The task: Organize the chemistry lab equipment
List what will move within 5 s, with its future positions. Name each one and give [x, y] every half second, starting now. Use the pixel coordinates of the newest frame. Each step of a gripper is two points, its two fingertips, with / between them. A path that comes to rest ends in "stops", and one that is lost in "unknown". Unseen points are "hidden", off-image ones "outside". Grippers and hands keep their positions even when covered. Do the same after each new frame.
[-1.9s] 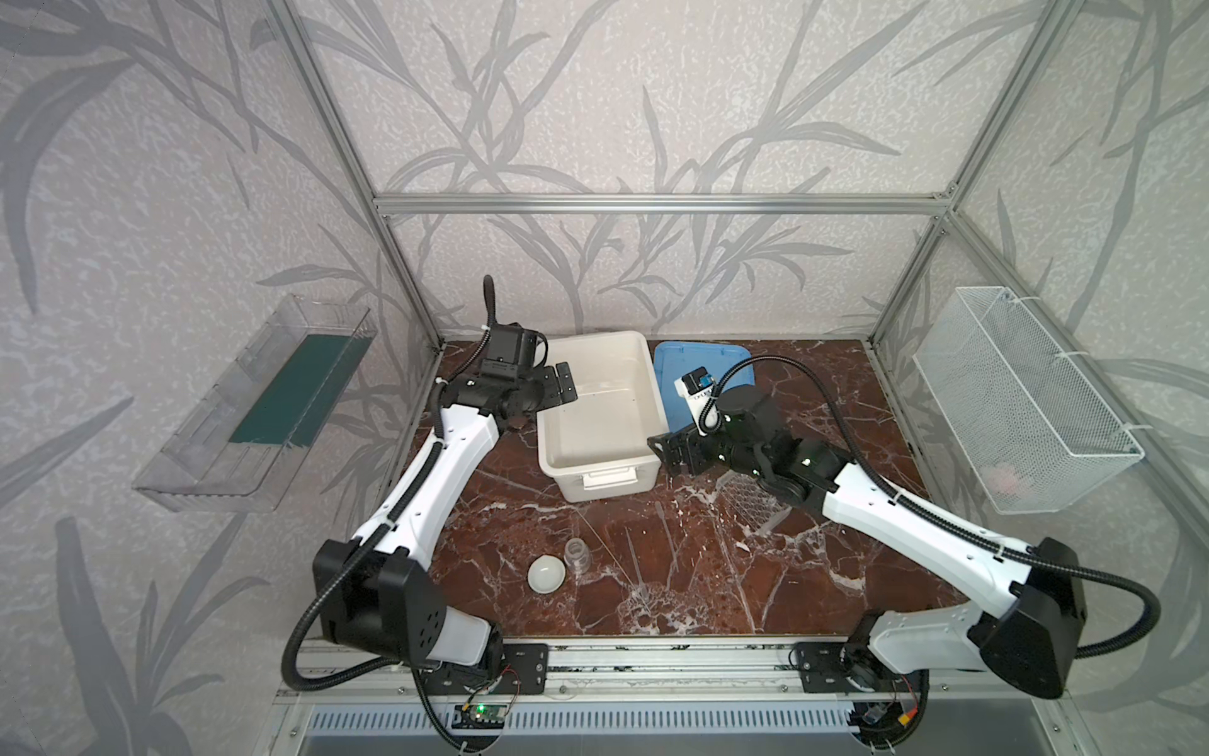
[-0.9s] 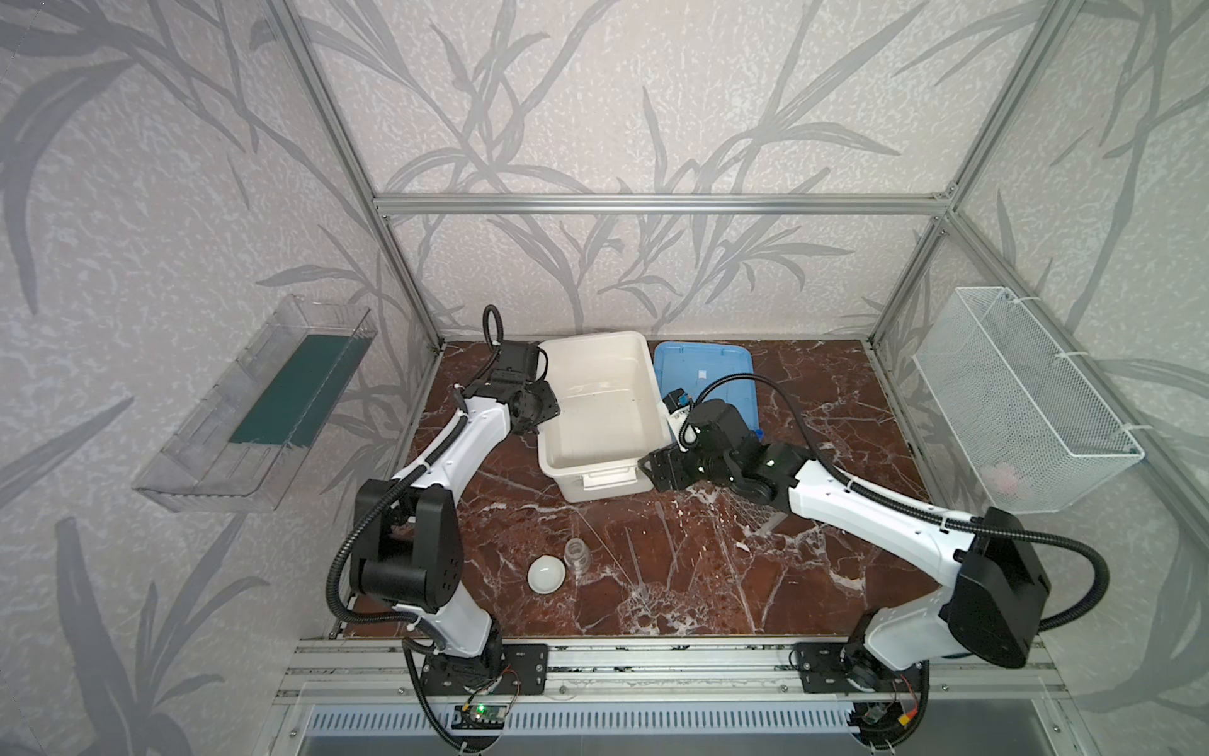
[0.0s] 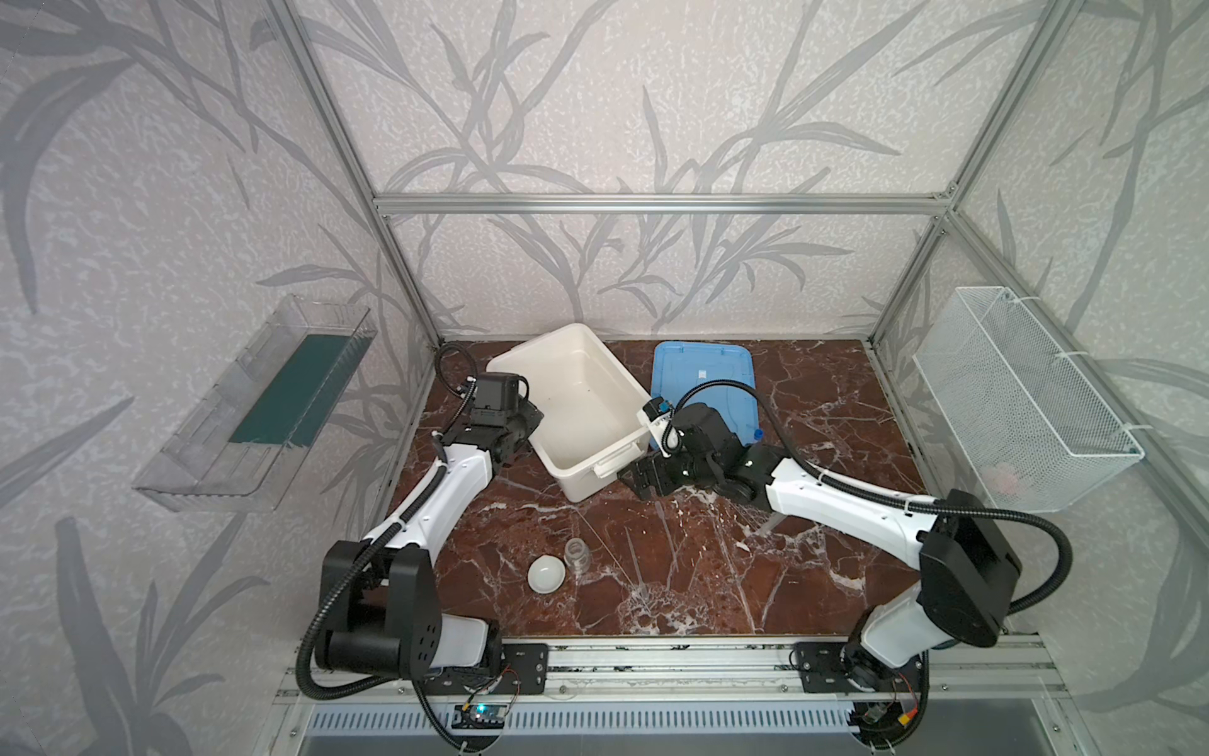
white plastic bin: [576, 410] [569, 412] [573, 403] [585, 387] [589, 384] [589, 384] [589, 384] [582, 398] [587, 411] [587, 410] [590, 402]
robot's left gripper: [522, 420]/[527, 413] [523, 434]/[530, 423] [565, 454]/[578, 438] [601, 430]/[617, 411] [551, 411]/[571, 385] [552, 412]/[569, 390] [557, 418]/[566, 403] [556, 425]/[559, 417] [561, 450]/[567, 434] [591, 473]/[608, 438] [628, 451]/[649, 420]
robot's right gripper: [618, 477]/[650, 458] [607, 466]/[640, 449] [624, 446]/[660, 435] [651, 439]/[689, 428] [664, 441]/[703, 430] [674, 440]/[714, 429] [678, 445]/[719, 433] [681, 447]/[721, 435] [682, 449]/[723, 437] [695, 444]/[737, 433] [706, 443]/[749, 433]

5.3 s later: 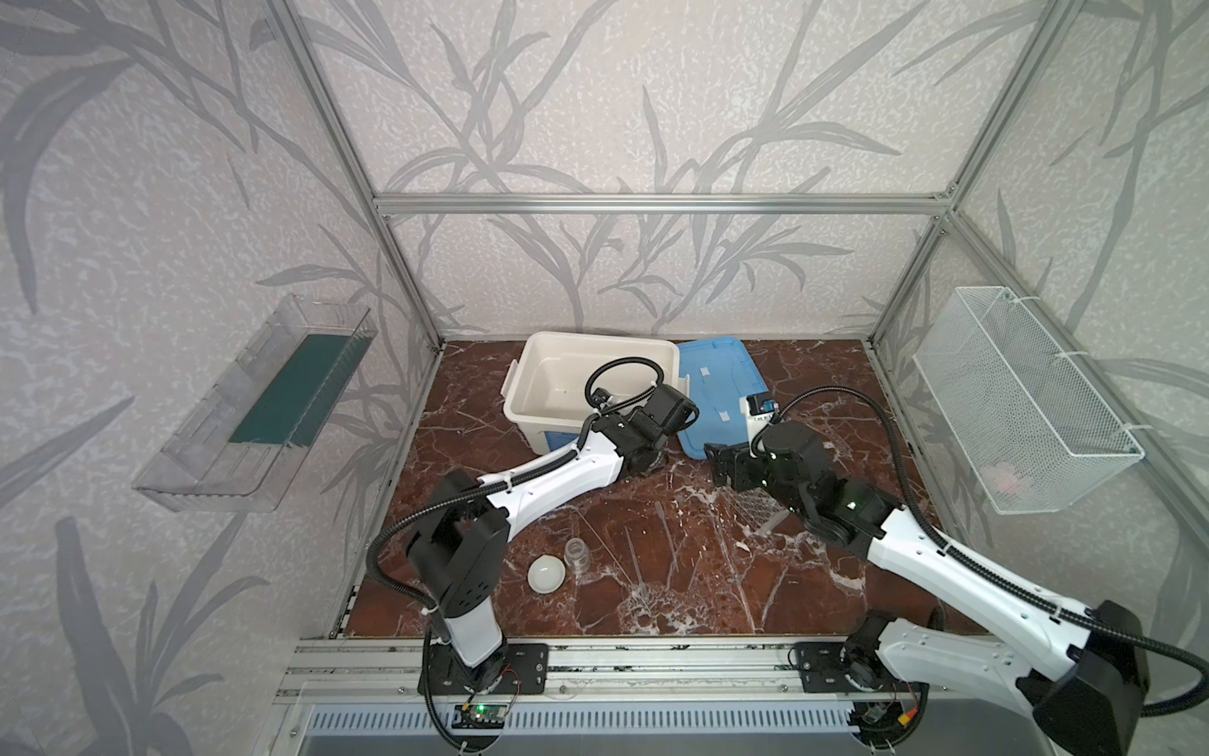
small clear glass flask: [578, 558] [578, 558] [578, 558] [578, 558] [578, 558] [578, 558] [578, 558] [577, 555] [576, 507] hidden hidden
robot's left gripper: [639, 440]/[662, 408] [641, 441]/[678, 411] [620, 476]/[665, 465] [573, 530]/[622, 536] [569, 551]/[604, 555] [566, 555]/[599, 560] [566, 556]/[597, 561] [568, 556]/[590, 559] [572, 491]/[597, 494] [566, 375]/[588, 374] [561, 391]/[581, 390]
robot's right gripper: [707, 446]/[750, 436] [711, 453]/[757, 439] [700, 486]/[735, 457] [662, 535]/[690, 497] [655, 536]/[685, 501] [655, 534]/[686, 499] [655, 534]/[686, 500] [655, 534]/[686, 500] [651, 509]/[686, 476] [627, 421]/[669, 399] [629, 417]/[671, 398]

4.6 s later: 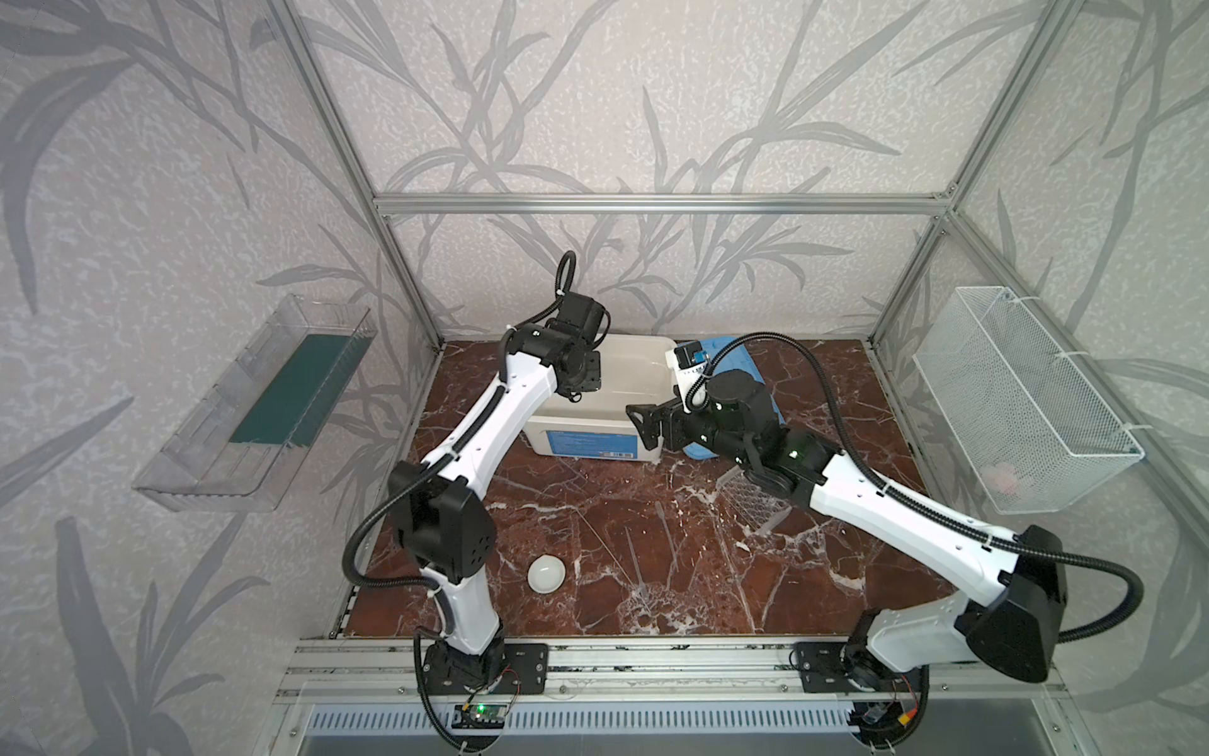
robot's left gripper: [564, 377]/[586, 377] [560, 401]/[580, 400] [560, 412]/[581, 410] [580, 376]/[599, 375] [584, 387]/[603, 386] [588, 386]/[606, 385] [588, 396]/[607, 395] [589, 407]/[607, 405] [588, 414]/[608, 413] [582, 413]/[614, 411] [575, 384]/[617, 380]
robot's right gripper: [627, 410]/[670, 391] [628, 417]/[670, 400] [618, 427]/[658, 410] [607, 394]/[648, 376] [615, 393]/[656, 372] [618, 402]/[658, 380] [620, 408]/[659, 387] [620, 414]/[659, 393] [627, 416]/[666, 396] [632, 417]/[671, 397] [645, 416]/[684, 393]

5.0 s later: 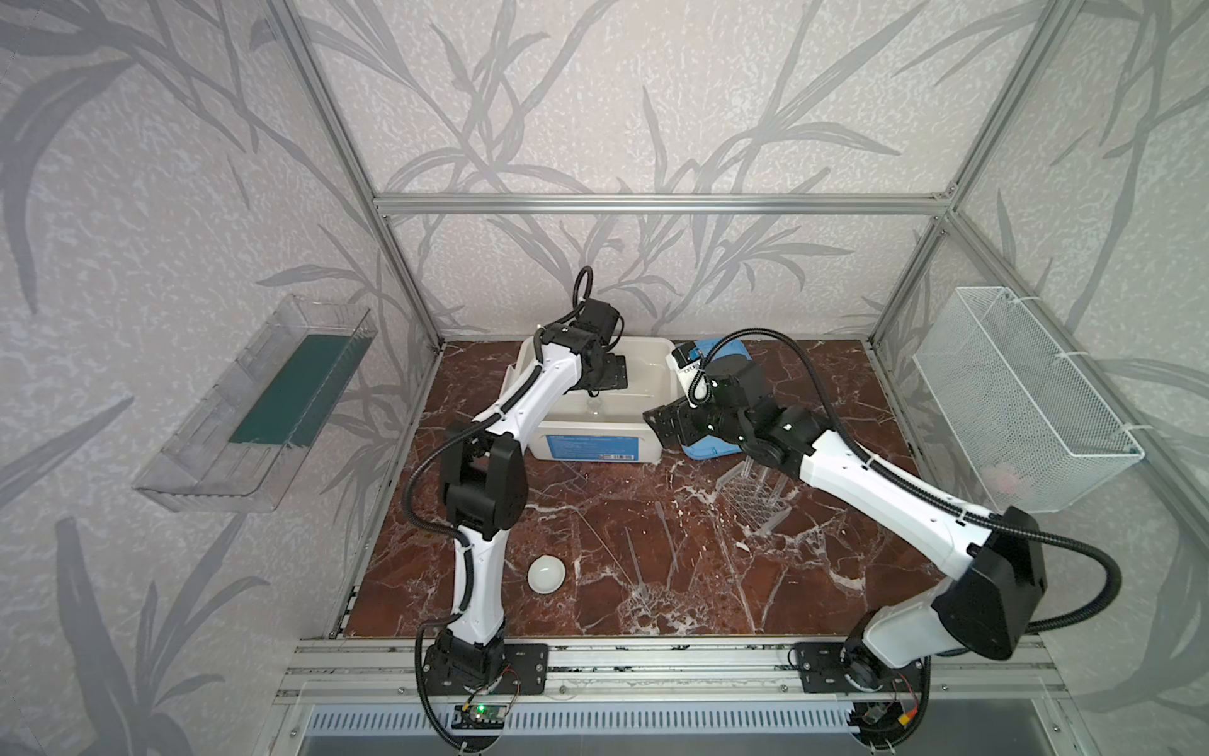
small white ceramic dish: [546, 573] [546, 573] [546, 573] [546, 573] [546, 573] [549, 573] [555, 573] [555, 558] [549, 521] [545, 483] [549, 439]
robot's left gripper: [575, 384]/[617, 380] [566, 374]/[614, 369] [543, 419]/[593, 419] [536, 537]/[587, 536] [526, 579]/[577, 572] [535, 580]/[578, 574] [546, 574]/[581, 569] [548, 574]/[580, 569] [544, 558]/[577, 553] [531, 461]/[567, 455] [549, 384]/[580, 379]
robot's right gripper: [645, 416]/[684, 393] [669, 434]/[707, 406] [681, 476]/[715, 446] [650, 536]/[680, 497] [634, 551]/[664, 512] [635, 551]/[664, 511] [634, 554]/[664, 514] [633, 554]/[663, 515] [630, 550]/[660, 511] [632, 460]/[668, 433] [598, 417]/[631, 394]

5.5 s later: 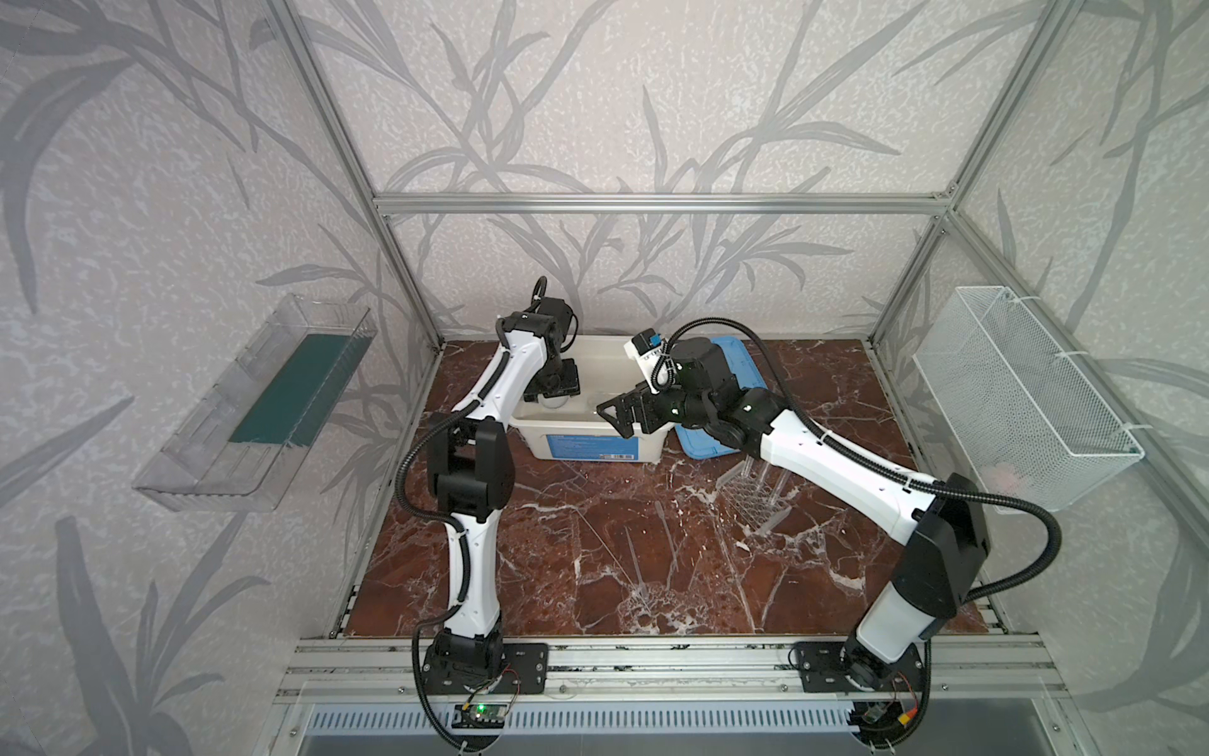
robot's left gripper: [544, 399]/[572, 394] [546, 431]/[574, 427] [552, 434]/[579, 429] [555, 437]/[582, 431] [557, 436]/[583, 430] [558, 438]/[585, 432] [560, 438]/[588, 431] [559, 437]/[591, 430] [553, 437]/[592, 428] [547, 414]/[588, 404] [542, 376]/[590, 364]
robot's right gripper: [599, 410]/[633, 390] [589, 419]/[622, 400] [587, 422]/[621, 404] [588, 424]/[623, 406] [588, 423]/[623, 407] [588, 423]/[623, 407] [589, 421]/[624, 405] [592, 423]/[627, 408] [594, 421]/[629, 407] [597, 414]/[633, 399] [630, 416]/[666, 395]

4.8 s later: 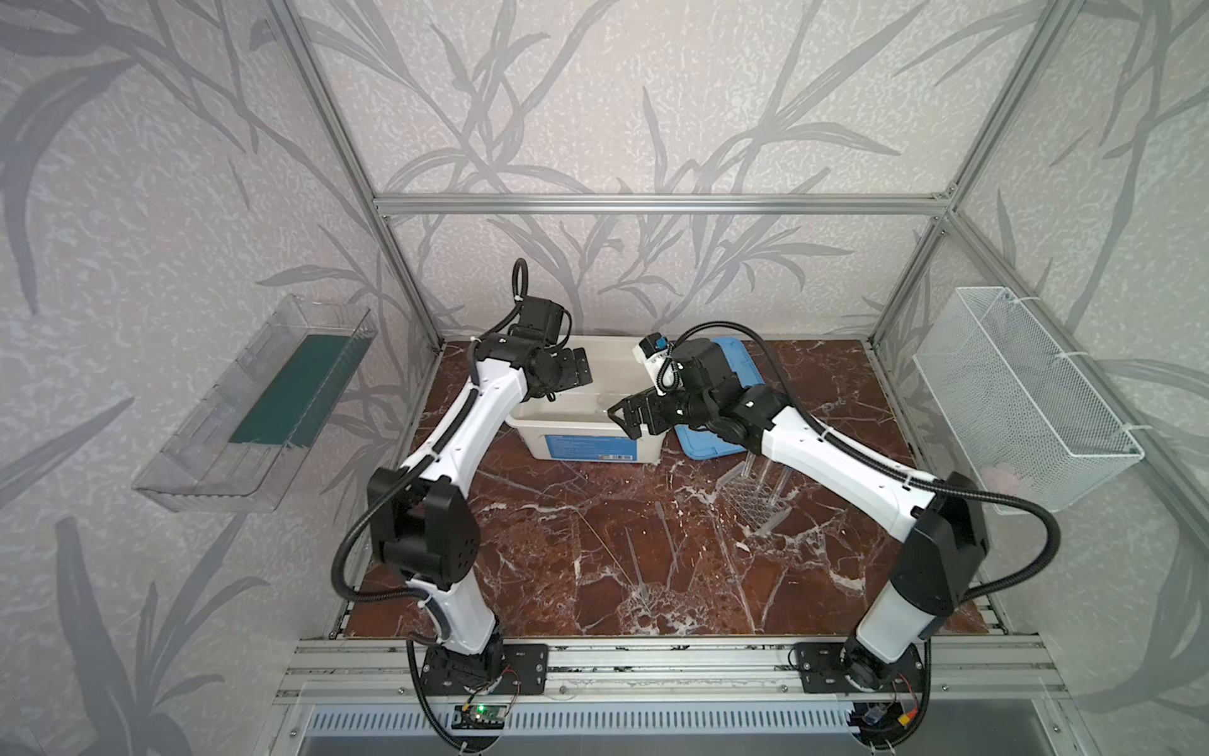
robot's left gripper: [540, 386]/[584, 373] [558, 408]/[603, 404] [568, 500]/[604, 499] [594, 546]/[615, 536] [600, 559]/[615, 548] [604, 560]/[613, 554] [605, 559]/[605, 559] [591, 546]/[591, 546] [579, 547]/[593, 540] [590, 549]/[590, 549] [571, 545]/[571, 545]
robot's right gripper: [610, 413]/[646, 395] [663, 450]/[699, 424] [694, 496]/[728, 468] [687, 511]/[722, 485] [685, 523]/[720, 495] [690, 524]/[726, 496] [692, 521]/[729, 493] [691, 521]/[728, 493] stops

